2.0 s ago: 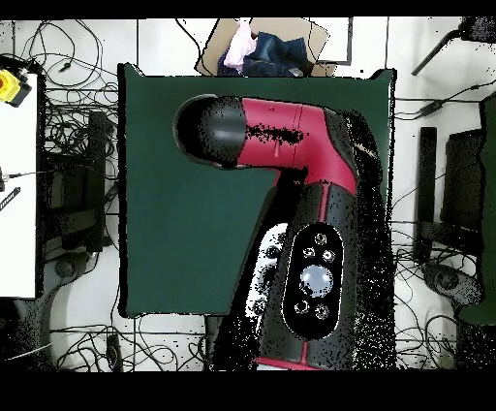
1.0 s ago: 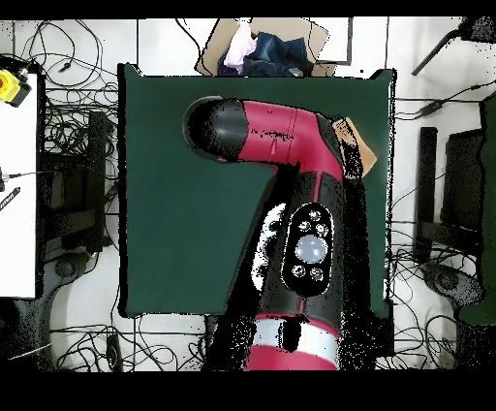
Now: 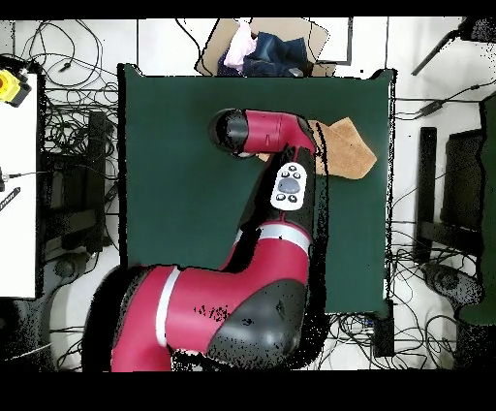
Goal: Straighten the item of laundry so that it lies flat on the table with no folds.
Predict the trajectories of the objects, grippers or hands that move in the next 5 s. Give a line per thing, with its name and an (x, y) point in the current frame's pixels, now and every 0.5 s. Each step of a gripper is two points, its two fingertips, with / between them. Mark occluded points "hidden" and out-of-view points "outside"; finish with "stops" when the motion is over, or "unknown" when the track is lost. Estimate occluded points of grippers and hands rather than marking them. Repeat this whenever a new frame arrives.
gripper: (254, 130)/(267, 131) (256, 121)/(270, 122) (260, 112)/(267, 113) (265, 101)/(265, 101) (266, 98)/(266, 98) (271, 98)/(271, 98) (274, 108)/(274, 108) (270, 101)/(270, 101) (269, 94)/(285, 97) (278, 83)/(293, 87) (277, 100)/(292, 103)

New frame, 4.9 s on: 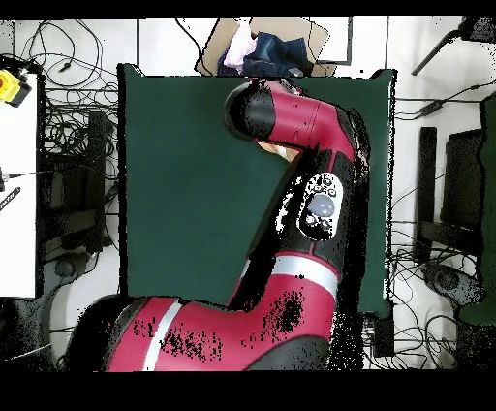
gripper: (278, 85)/(294, 89) (277, 102)/(291, 105) (278, 106)/(292, 110) (272, 110)/(285, 117) (269, 111)/(282, 118) (254, 114)/(267, 121) (241, 129)/(252, 137) (241, 127)/(252, 135) (241, 126)/(252, 133) (240, 128)/(251, 135) (236, 130)/(247, 138)

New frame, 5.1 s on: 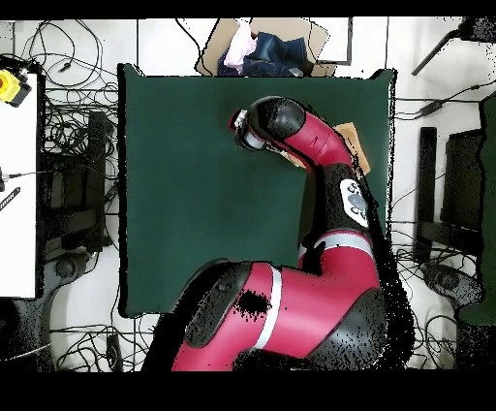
gripper: (236, 127)/(248, 134) (236, 127)/(248, 134) (229, 133)/(242, 139) (234, 132)/(247, 137) (246, 130)/(259, 136) (251, 129)/(264, 135) (252, 130)/(265, 136) (253, 131)/(266, 137) (278, 134)/(290, 141) (300, 139)/(311, 147) (298, 141)/(309, 149)

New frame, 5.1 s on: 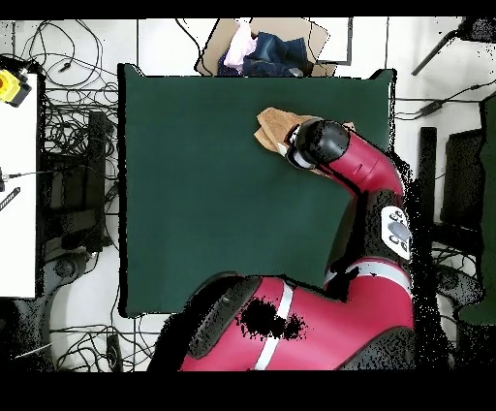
gripper: (298, 141)/(309, 148) (296, 138)/(307, 145) (291, 133)/(303, 141) (292, 125)/(304, 132) (292, 118)/(304, 125) (292, 117)/(304, 124) (289, 119)/(300, 126) (285, 120)/(296, 128) (284, 121)/(296, 128) (280, 122)/(291, 130) (274, 123)/(285, 130)

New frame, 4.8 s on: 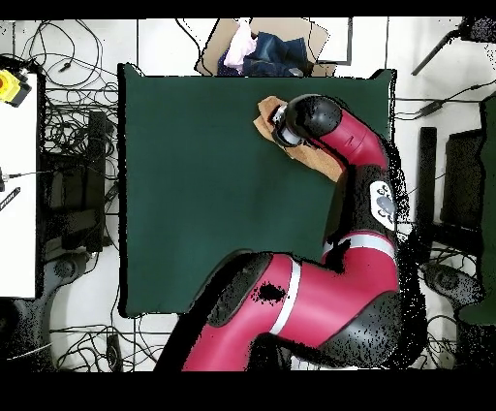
gripper: (275, 122)/(286, 129) (275, 121)/(285, 129) (275, 121)/(285, 129) (278, 124)/(283, 127) (281, 125)/(281, 125) (281, 125)/(281, 125) (277, 128)/(277, 128) (251, 144)/(251, 144) (242, 150)/(242, 150) (256, 146)/(270, 155) (281, 150)/(293, 159)

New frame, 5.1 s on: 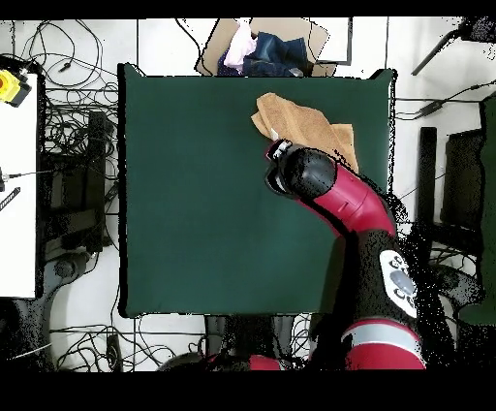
gripper: (282, 151)/(294, 160) (282, 153)/(293, 162) (297, 153)/(307, 162) (306, 156)/(316, 165) (304, 159)/(314, 168) (320, 174)/(330, 183) (337, 192)/(347, 201) (328, 198)/(338, 206) (319, 198)/(329, 206) (317, 199)/(326, 207) (318, 196)/(329, 204)

